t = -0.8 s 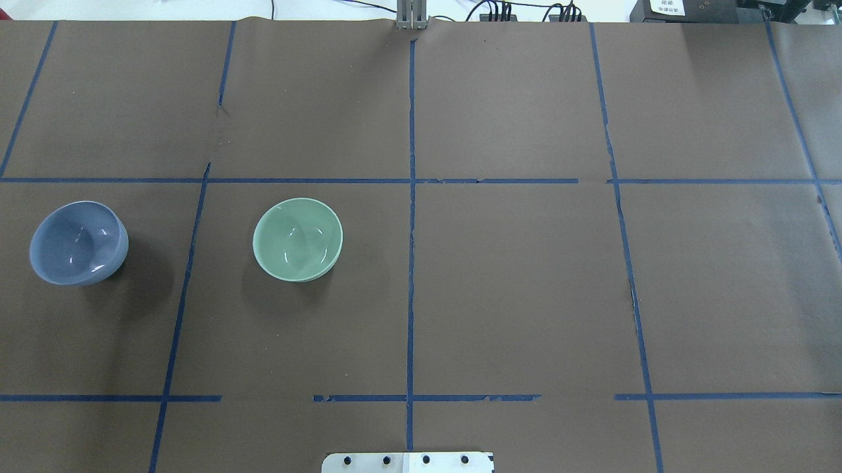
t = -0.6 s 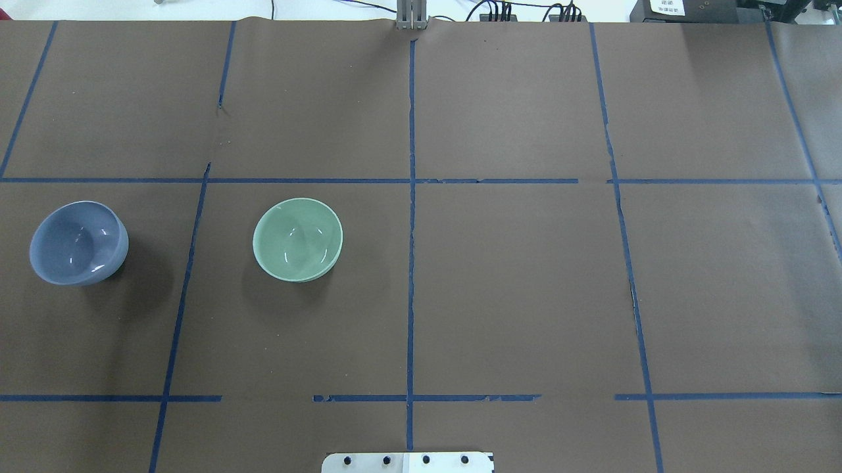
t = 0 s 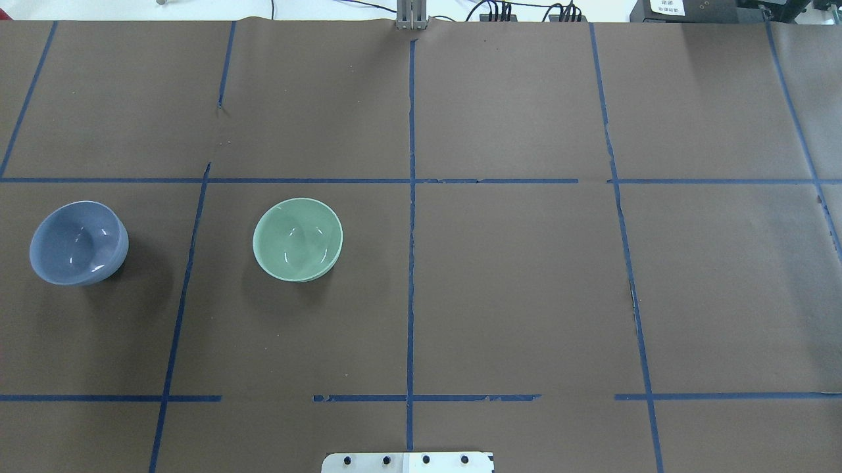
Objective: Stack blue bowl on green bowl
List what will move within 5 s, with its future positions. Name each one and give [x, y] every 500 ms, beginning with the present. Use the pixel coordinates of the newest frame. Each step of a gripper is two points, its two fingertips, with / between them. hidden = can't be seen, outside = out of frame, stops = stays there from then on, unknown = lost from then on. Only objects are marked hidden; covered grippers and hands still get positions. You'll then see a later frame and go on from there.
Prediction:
blue bowl: [79, 243] [79, 243] [79, 243] [79, 244] [81, 246] [76, 244] [59, 208] [79, 175] [162, 194] [245, 213] [286, 227]
robot's left gripper: outside outside outside/[26, 216] [14, 243]/[61, 242] [34, 248]/[57, 248] [44, 246]/[46, 246] outside [36, 176]/[39, 176] [186, 211]/[188, 210] [234, 226]/[237, 226] [243, 236]/[246, 235]

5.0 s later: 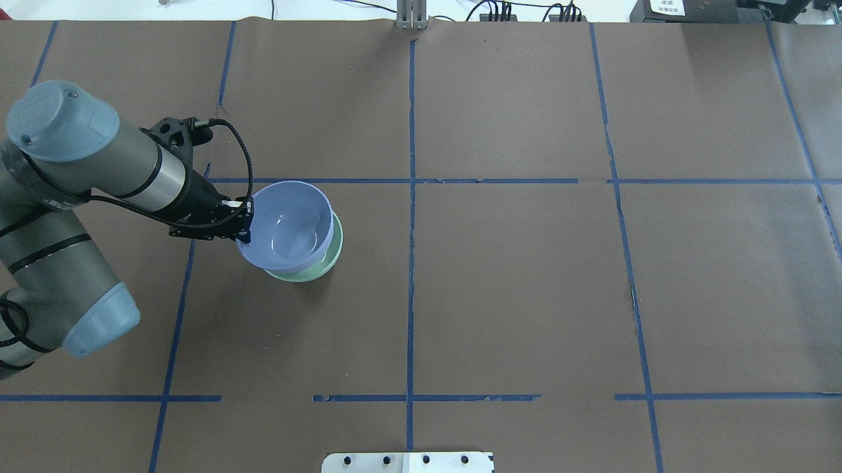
robot's left gripper: [243, 236]/[246, 235] [244, 242]/[255, 239] [224, 240]/[269, 231] [156, 166]/[208, 160] [16, 106]/[72, 120] outside outside outside outside stops

